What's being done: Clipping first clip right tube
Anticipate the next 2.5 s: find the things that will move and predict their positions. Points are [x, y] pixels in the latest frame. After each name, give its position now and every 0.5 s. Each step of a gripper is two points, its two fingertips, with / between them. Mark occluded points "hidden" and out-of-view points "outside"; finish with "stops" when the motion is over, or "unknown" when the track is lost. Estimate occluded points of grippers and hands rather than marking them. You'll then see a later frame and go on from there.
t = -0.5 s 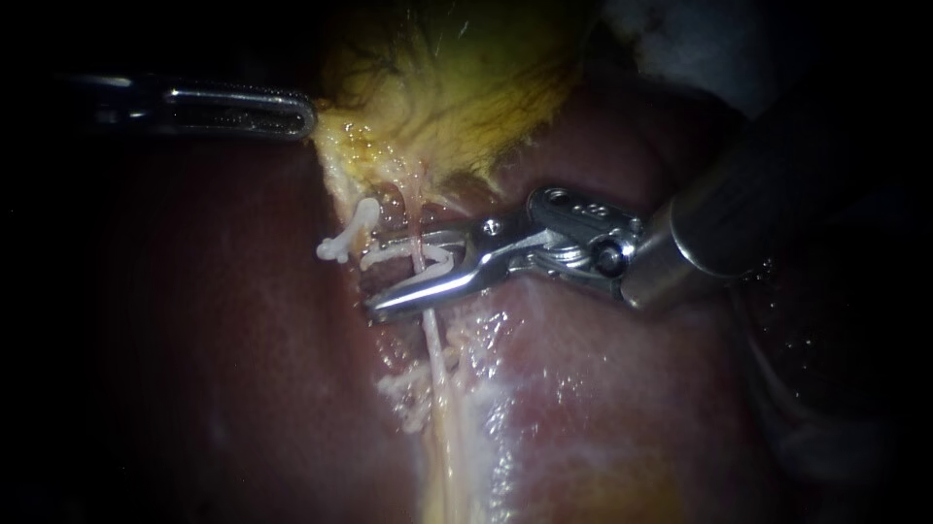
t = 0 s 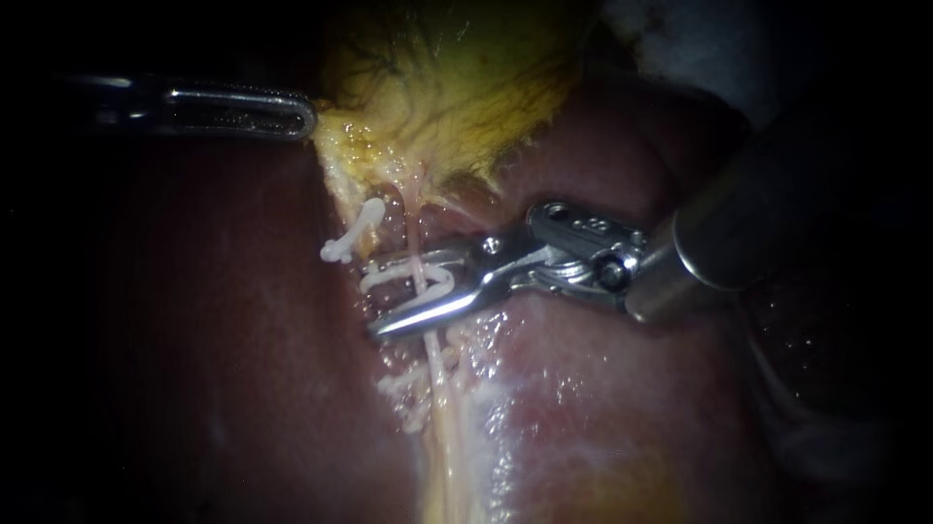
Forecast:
white surgical clip: [410, 290] [414, 345] [417, 389] [415, 394] [410, 394] [408, 392]
right gripper: [369, 333]/[360, 271] [379, 392]/[366, 326] [388, 440]/[369, 373] [382, 442]/[367, 384] [370, 426]/[362, 393] [366, 416]/[360, 396]

